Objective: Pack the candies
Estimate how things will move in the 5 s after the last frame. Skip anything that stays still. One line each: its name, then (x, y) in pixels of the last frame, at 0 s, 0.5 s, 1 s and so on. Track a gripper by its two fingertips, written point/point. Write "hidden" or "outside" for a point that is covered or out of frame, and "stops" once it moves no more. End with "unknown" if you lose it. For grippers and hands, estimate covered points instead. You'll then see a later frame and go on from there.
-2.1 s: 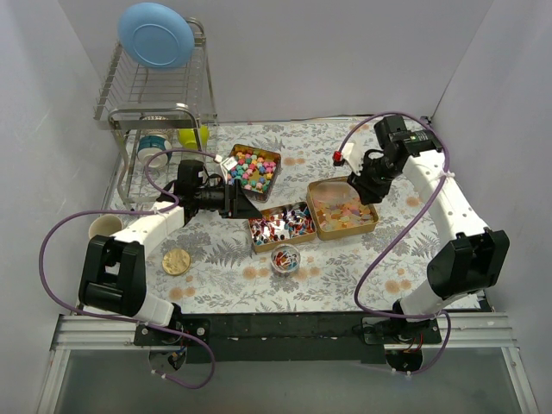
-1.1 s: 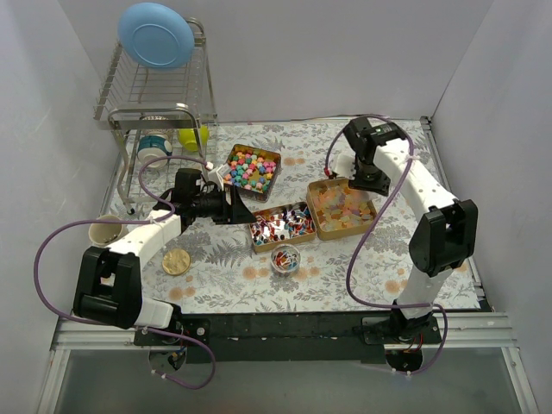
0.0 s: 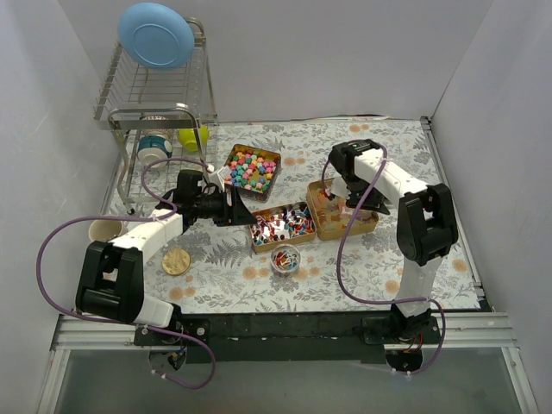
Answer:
tin of pastel gummy candies: (342, 207) (335, 203) (324, 198) (319, 195) stops
clear plastic scoop: (353, 212) (344, 206) (332, 195) (326, 195) (321, 182) (304, 214) (290, 248) (288, 249) (274, 215) (267, 206) (277, 215)
robot's left gripper: (247, 222)/(257, 221) (247, 223)/(257, 221) (245, 226)/(255, 225) (243, 227)/(254, 226) (242, 227)/(253, 226) (239, 223)/(250, 223) (235, 220)/(247, 222) (236, 218)/(248, 222) (250, 210)/(258, 213) (258, 209)/(260, 210) (261, 219)/(262, 219)
robot's right gripper: (387, 213)/(389, 204) (367, 209)/(369, 201) (344, 195)/(346, 188) (338, 200)/(340, 192) (349, 187)/(351, 179) (348, 212)/(346, 202) (344, 221)/(338, 213) (344, 218)/(337, 210) (328, 209)/(327, 199) (308, 205)/(307, 196) (318, 229)/(319, 199)

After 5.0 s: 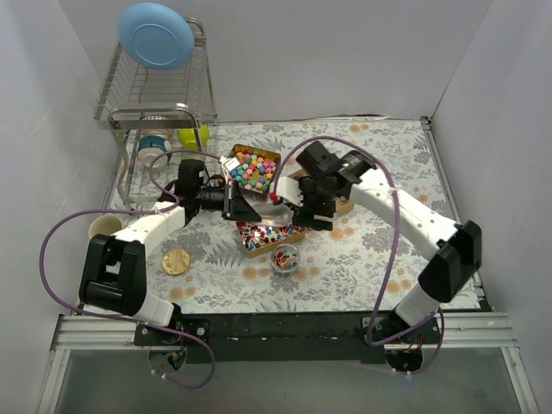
clear plastic scoop: (277, 215) (279, 212) (279, 211) (279, 211) (297, 188) (333, 181) (347, 178) (339, 192) (332, 195) (329, 191) (332, 194)
robot's left gripper: (261, 219)/(262, 219) (263, 218)/(263, 218) (263, 217)/(263, 217) (263, 217)/(263, 217) (258, 218)/(265, 217) (250, 219)/(259, 222) (243, 226)/(254, 229) (236, 227)/(248, 231) stops
robot's right gripper: (315, 228)/(316, 202) (311, 217)/(314, 187) (305, 217)/(304, 201) (304, 216)/(303, 205) (325, 193)/(325, 183) (357, 181)/(358, 172) (369, 174)/(368, 165) (371, 181)/(368, 172) (365, 185)/(361, 177) (361, 176)/(357, 168) (371, 180)/(368, 172)

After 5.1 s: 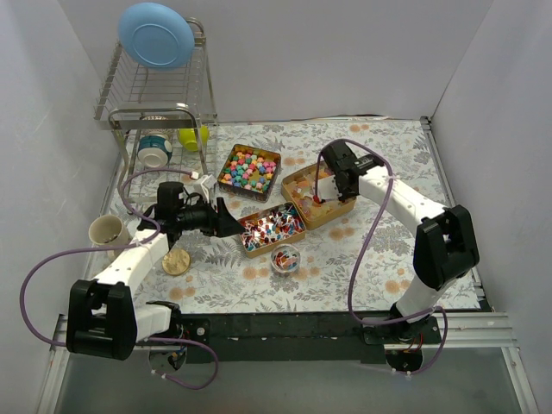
tin of pastel gummy candies: (319, 194) (319, 194) (320, 195) (306, 203) (302, 205) stops
tin of lollipops: (271, 229) (271, 229) (271, 229) (251, 236) (245, 238) stops
clear plastic scoop: (333, 195) (332, 198) (323, 205) (309, 212) (302, 214) (299, 215) (294, 214) (270, 222) (280, 236) (299, 236) (309, 204)
robot's left gripper: (234, 226)/(245, 228) (230, 226)/(241, 227) (230, 226)/(241, 226) (230, 228)/(241, 226) (229, 224)/(240, 222) (228, 224)/(240, 223) (241, 219)/(241, 218) (255, 215)/(256, 215) (254, 214)/(256, 214) (246, 216)/(252, 216) (243, 220)/(253, 220)
robot's right gripper: (373, 183)/(370, 174) (375, 179)/(370, 172) (359, 184)/(353, 177) (341, 194)/(336, 188) (339, 209)/(336, 202) (342, 213)/(340, 205) (344, 210)/(340, 202) (305, 208)/(301, 199) (314, 217)/(310, 208) (335, 229)/(331, 220) (338, 211)/(334, 201)

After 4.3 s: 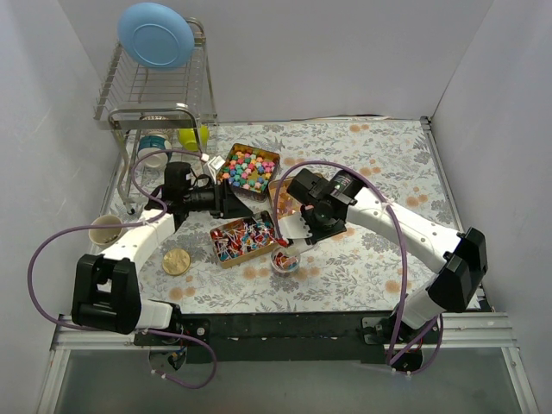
tin of pastel gummy candies: (302, 205) (302, 205) (302, 205) (311, 204) (342, 196) (363, 186) stops
tin of lollipops: (245, 238) (245, 238) (245, 238) (254, 233) (289, 224) (323, 222) stops
tin of colorful star candies: (248, 172) (248, 172) (248, 171) (253, 168) (253, 168) (253, 168) (253, 168) (253, 168) (253, 169) (260, 180) (263, 200)
clear plastic scoop: (296, 247) (306, 215) (316, 184) (334, 172) (344, 169) (353, 168) (352, 161) (348, 155) (347, 154) stops
robot's left gripper: (248, 212)/(253, 212) (242, 217)/(250, 217) (257, 221)/(259, 221) (282, 219)/(284, 219) (315, 212)/(318, 213) (348, 214)/(356, 218) (315, 186)/(327, 194) (272, 172)/(286, 180) (268, 179)/(277, 184) (273, 201)/(274, 202) (267, 225)/(268, 226)
robot's right gripper: (333, 231)/(329, 222) (336, 219)/(331, 210) (352, 191)/(354, 181) (367, 186)/(372, 177) (376, 185)/(382, 177) (385, 187)/(392, 179) (385, 179)/(391, 171) (377, 172)/(384, 164) stops

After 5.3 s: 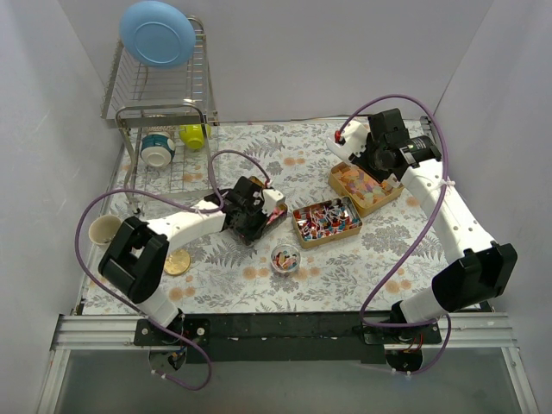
tin of pastel gummy candies: (365, 185) (371, 180) (376, 176) stops
tin of lollipops: (327, 222) (338, 223) (348, 223) stops
tin of colorful star candies: (256, 210) (272, 213) (285, 215) stops
clear plastic scoop: (343, 153) (342, 153) (340, 154) (315, 180) (285, 204) (275, 200) (271, 201) (269, 215) (266, 212) (265, 208) (275, 212)
robot's left gripper: (259, 236)/(260, 237) (264, 254)/(264, 256) (278, 240)/(278, 244) (264, 203)/(276, 217) (250, 210)/(260, 209) (254, 207)/(260, 205) (251, 206)/(251, 205) (249, 220)/(250, 220) (245, 215)/(245, 215) (245, 211)/(246, 211) (241, 210)/(243, 206)
robot's right gripper: (374, 173)/(380, 165) (374, 174)/(380, 165) (373, 175)/(379, 167) (352, 191)/(355, 181) (324, 205)/(323, 195) (307, 206)/(306, 196) (303, 206)/(302, 196) (306, 211)/(308, 182) (301, 217)/(300, 190) (295, 215)/(294, 199) (295, 208)/(295, 199)

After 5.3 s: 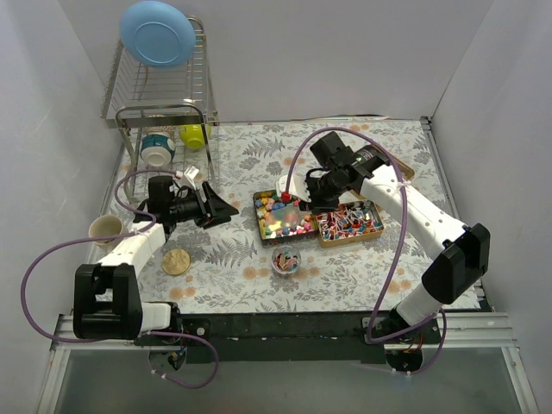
clear plastic scoop: (286, 216) (300, 192) (295, 189) (281, 203) (272, 218) (273, 220) (275, 218) (274, 216) (277, 215) (284, 210) (283, 216)
robot's left gripper: (231, 218)/(238, 211) (228, 231)/(229, 230) (239, 242)/(240, 242) (257, 250)/(257, 250) (262, 248)/(263, 248) (262, 249)/(263, 248) (262, 255)/(263, 254) (263, 253)/(263, 253) stops
robot's right gripper: (313, 211)/(311, 203) (328, 185)/(326, 177) (327, 181)/(325, 173) (316, 185)/(312, 178) (304, 200)/(299, 193) (311, 201)/(306, 194) (310, 199)/(305, 192) (303, 202)/(298, 195) (315, 197)/(310, 190) (313, 192)/(308, 185) (307, 196)/(301, 191)

